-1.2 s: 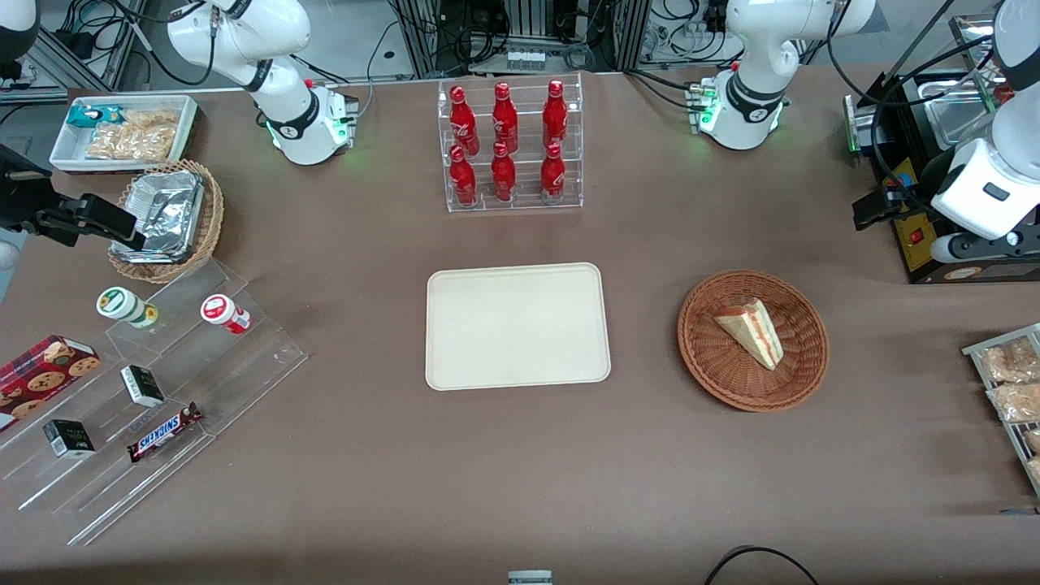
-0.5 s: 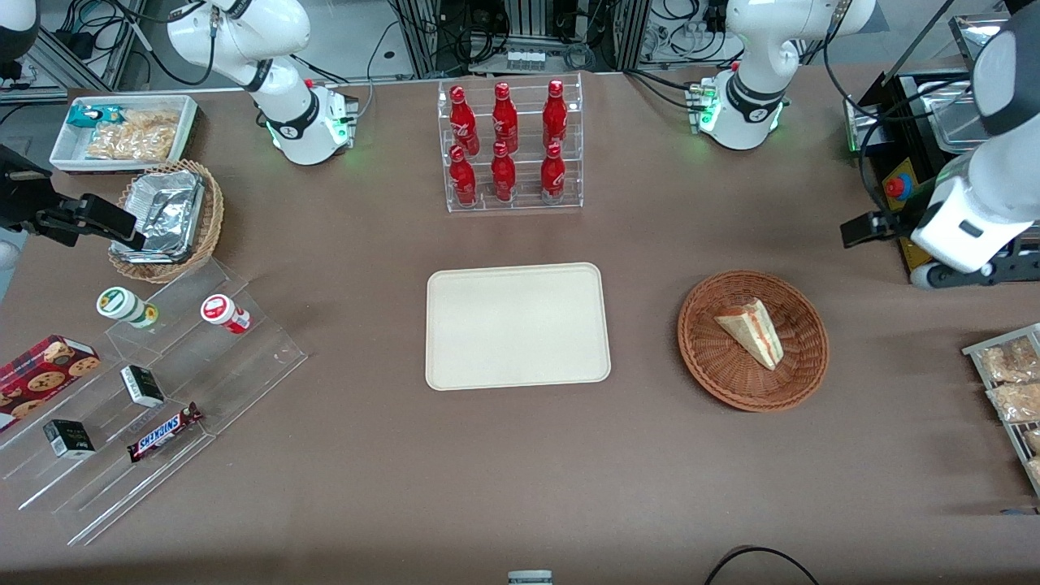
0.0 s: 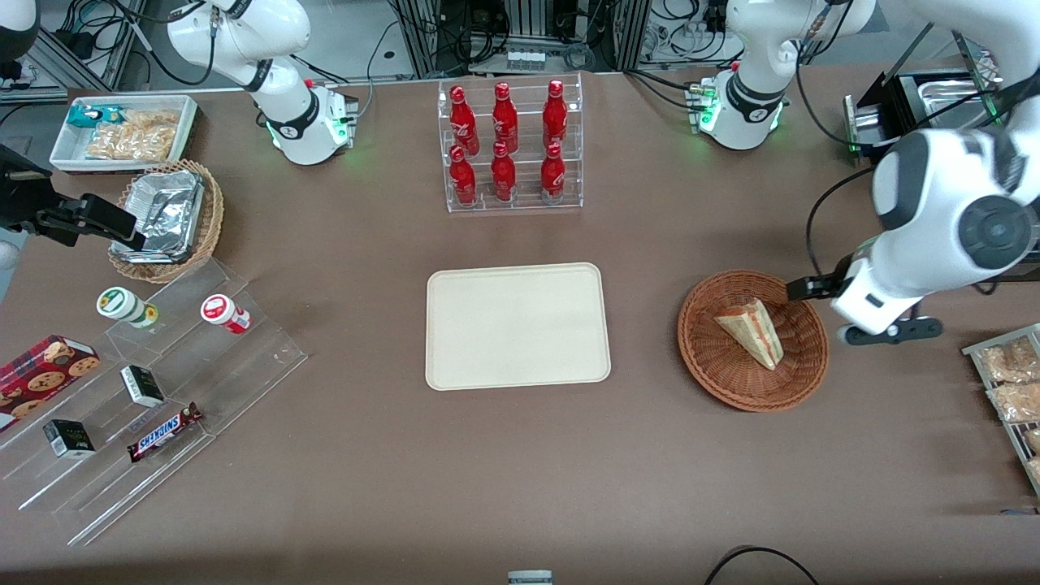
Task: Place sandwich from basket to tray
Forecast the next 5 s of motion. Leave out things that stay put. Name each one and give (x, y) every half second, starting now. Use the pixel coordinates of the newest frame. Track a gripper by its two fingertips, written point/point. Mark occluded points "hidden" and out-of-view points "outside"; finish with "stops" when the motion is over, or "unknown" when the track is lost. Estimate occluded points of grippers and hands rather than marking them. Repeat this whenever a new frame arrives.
triangular sandwich: (751, 332) (751, 332) (751, 332) (751, 332) (751, 332) (745, 330) (710, 322) (676, 314) (633, 310) (576, 315) (522, 319)
gripper: (797, 295)/(850, 288) (760, 320)/(806, 307) (750, 329)/(787, 303) (746, 332)/(776, 302) (742, 331)/(770, 300) (745, 327)/(756, 311) (750, 310)/(759, 301) (700, 290)/(707, 286) (615, 286)/(622, 284) (549, 292)/(556, 291) (518, 300)/(525, 298)

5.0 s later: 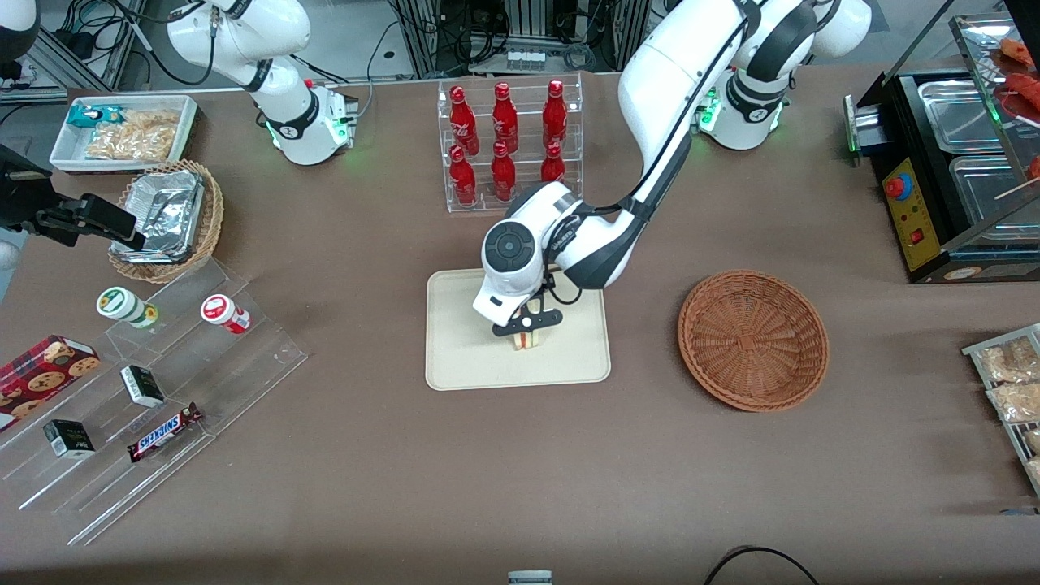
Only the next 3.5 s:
gripper: (519, 299)/(526, 297) (519, 313)/(529, 310) (494, 314)/(535, 304) (531, 292)/(581, 282) (644, 295)/(697, 284) (725, 281)/(780, 272) (772, 254)/(831, 245) (834, 219)/(900, 213)

